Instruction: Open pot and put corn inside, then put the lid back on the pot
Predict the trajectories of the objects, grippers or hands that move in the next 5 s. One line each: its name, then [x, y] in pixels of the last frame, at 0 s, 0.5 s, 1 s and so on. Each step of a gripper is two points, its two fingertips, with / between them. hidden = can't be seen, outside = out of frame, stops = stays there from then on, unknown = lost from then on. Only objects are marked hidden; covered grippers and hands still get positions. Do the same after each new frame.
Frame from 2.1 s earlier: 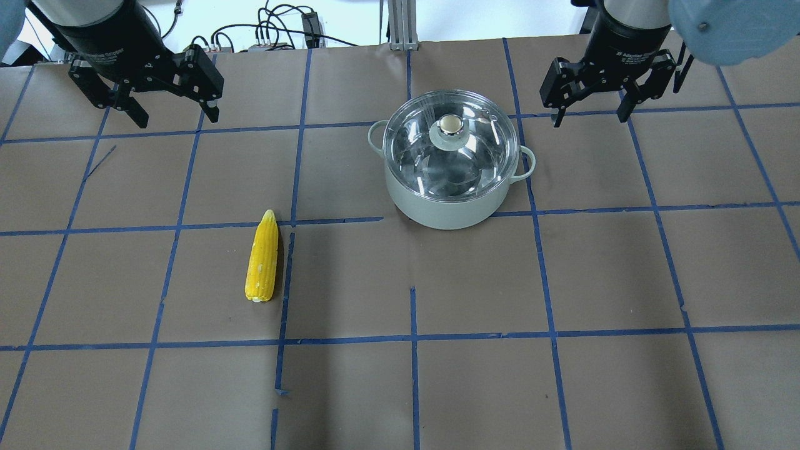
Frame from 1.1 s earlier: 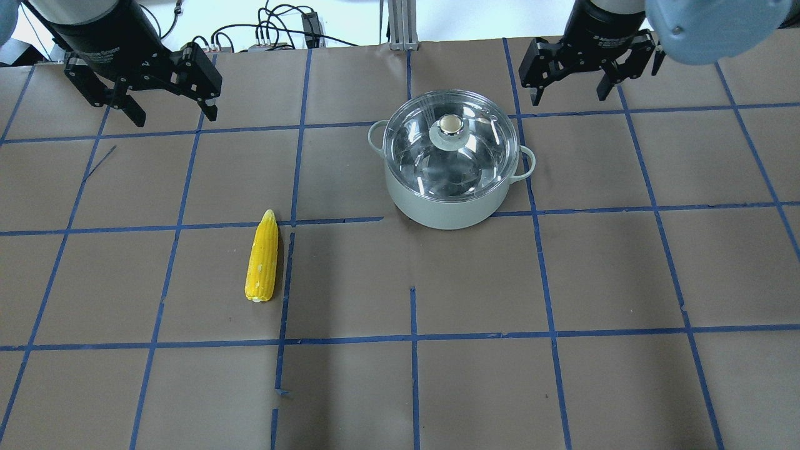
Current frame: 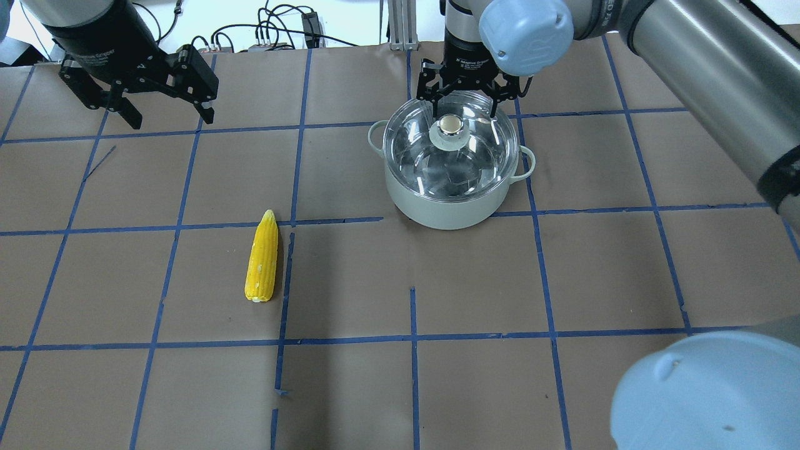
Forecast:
glass pot lid: [451, 145] [451, 145] [451, 145] [451, 145] [453, 144] [472, 127] [538, 105] [594, 115] [599, 141] [594, 149] [591, 154]
robot's left gripper: [139, 121]/[206, 116] [130, 128]/[196, 121] [151, 134]/[218, 130] [147, 131]/[214, 127] [151, 132]/[218, 128] [159, 141]/[222, 138] [196, 190]/[251, 187] [226, 236]/[273, 234] [238, 257]/[282, 257] [239, 265]/[273, 266] [248, 259]/[263, 259]
robot's right gripper: [437, 114]/[489, 115] [428, 123]/[478, 124] [425, 123]/[473, 124] [430, 126]/[469, 126] [438, 126]/[465, 127] [455, 104]/[483, 104] [529, 70]/[561, 70] [584, 91]/[618, 91] [583, 121]/[617, 120] [579, 126]/[613, 125] [576, 129]/[610, 128]

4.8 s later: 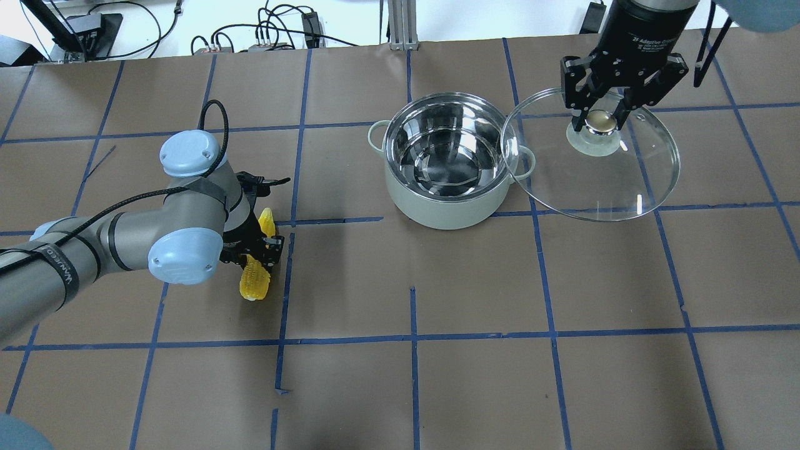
glass pot lid: [591, 154] [590, 154] [590, 153] [592, 154] [599, 153] [606, 152] [613, 151] [593, 148] [512, 146] [471, 143] [454, 143]
yellow corn cob: [259, 255] [261, 223] [291, 161] [373, 144] [394, 147] [414, 149] [434, 152] [442, 159] stops
robot's left gripper: [246, 265]/[266, 265] [252, 235]/[265, 234] [283, 174]/[297, 172] [366, 153]/[381, 150] [420, 139]/[434, 136] [426, 148]/[439, 146] [410, 146]/[446, 141] [370, 118]/[419, 111] [252, 125]/[308, 122] [170, 143]/[235, 141] [162, 142]/[230, 141]
robot's right gripper: [576, 128]/[610, 127] [576, 129]/[610, 128] [576, 128]/[609, 127] [577, 129]/[611, 128] [589, 128]/[622, 128] [600, 126]/[634, 126] [601, 126]/[635, 126] [583, 121]/[617, 121] [496, 122]/[527, 120] [447, 124]/[475, 121] [440, 125]/[467, 122]

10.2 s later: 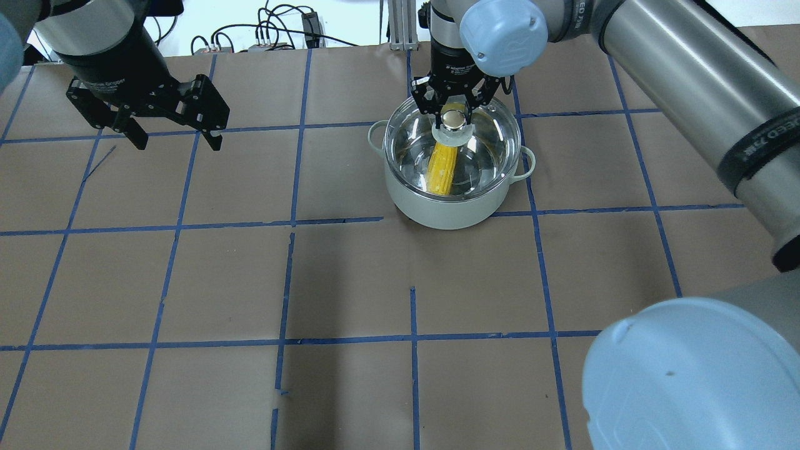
robot's right gripper: [439, 125]/[465, 122] [440, 128]/[467, 125] [440, 129]/[466, 126] [439, 129]/[465, 126] [440, 129]/[465, 126] [437, 125]/[467, 121] [438, 116]/[473, 111] [470, 75]/[525, 68] [509, 83]/[568, 77] [529, 119]/[589, 115] [544, 117]/[604, 114]

